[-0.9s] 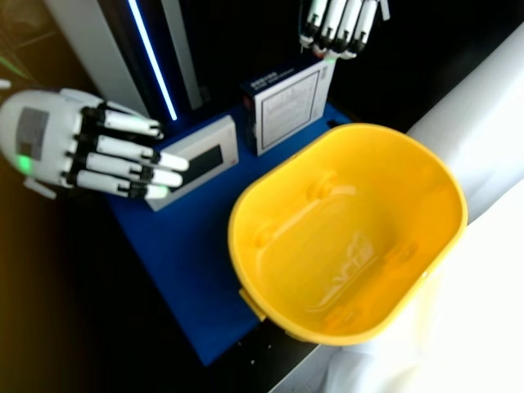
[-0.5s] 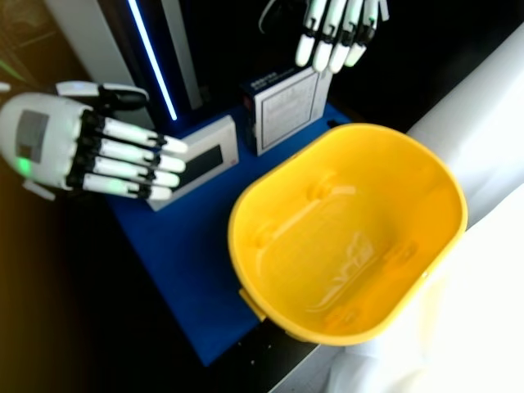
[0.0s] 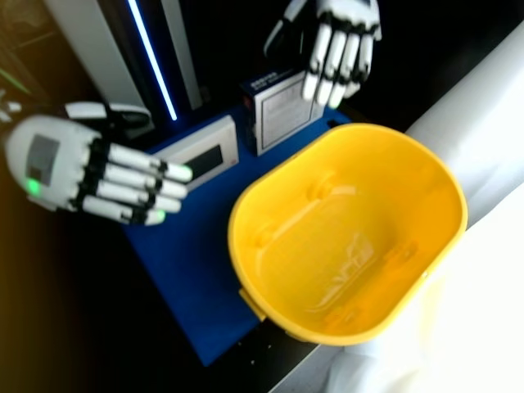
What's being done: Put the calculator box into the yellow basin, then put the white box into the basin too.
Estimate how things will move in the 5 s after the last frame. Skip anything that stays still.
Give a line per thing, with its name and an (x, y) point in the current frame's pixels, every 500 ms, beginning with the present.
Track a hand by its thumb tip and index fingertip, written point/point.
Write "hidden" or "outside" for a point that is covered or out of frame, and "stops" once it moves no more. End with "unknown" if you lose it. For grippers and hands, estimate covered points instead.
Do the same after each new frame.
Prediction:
dark blue and white calculator box: (289, 105) (290, 105) (294, 106) (295, 84) (307, 44) (340, 12) (360, 43) (362, 154) (370, 236) (366, 243) (363, 240)
white box with dark rectangle: (191, 163) (193, 162) (198, 162) (198, 156) (198, 156) (200, 160) (204, 163) (206, 165) (208, 165) (201, 138) (197, 94)
left robot hand: (151, 120)/(192, 174) (170, 135)/(211, 189) (171, 155)/(205, 185) (169, 157)/(203, 180) (169, 157)/(203, 179) (170, 160)/(202, 183) (173, 163)/(204, 185) (176, 164)/(207, 186) (177, 162)/(210, 183) (167, 141)/(207, 158) (157, 96)/(201, 114)
right robot hand: (267, 54)/(307, 99) (274, 67)/(310, 127) (280, 73)/(306, 114) (291, 46)/(309, 86) (315, 13)/(331, 32) outside (368, 33)/(401, 51) (368, 106)/(395, 147) (357, 143)/(462, 203) (385, 54)/(489, 42) outside

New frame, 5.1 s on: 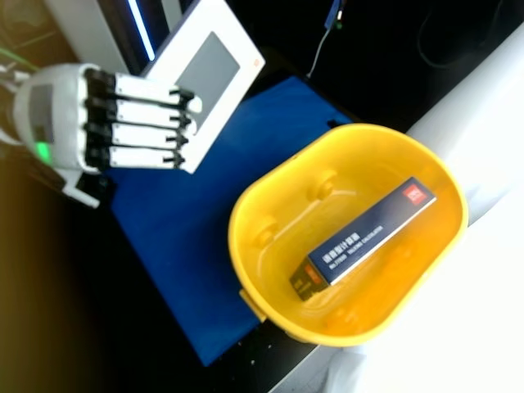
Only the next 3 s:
dark blue and white calculator box: (363, 240) (362, 239) (362, 239) (362, 239) (368, 248) (374, 257) (375, 259)
white box with dark rectangle: (196, 84) (216, 69) (280, 117) (346, 150) (363, 203) (343, 232) (334, 233)
left robot hand: (156, 86)/(200, 105) (168, 61)/(222, 90) (225, 123)/(287, 143) (290, 167)/(363, 193) (329, 170)/(454, 224) (330, 130)/(508, 193) (262, 52)/(413, 67)

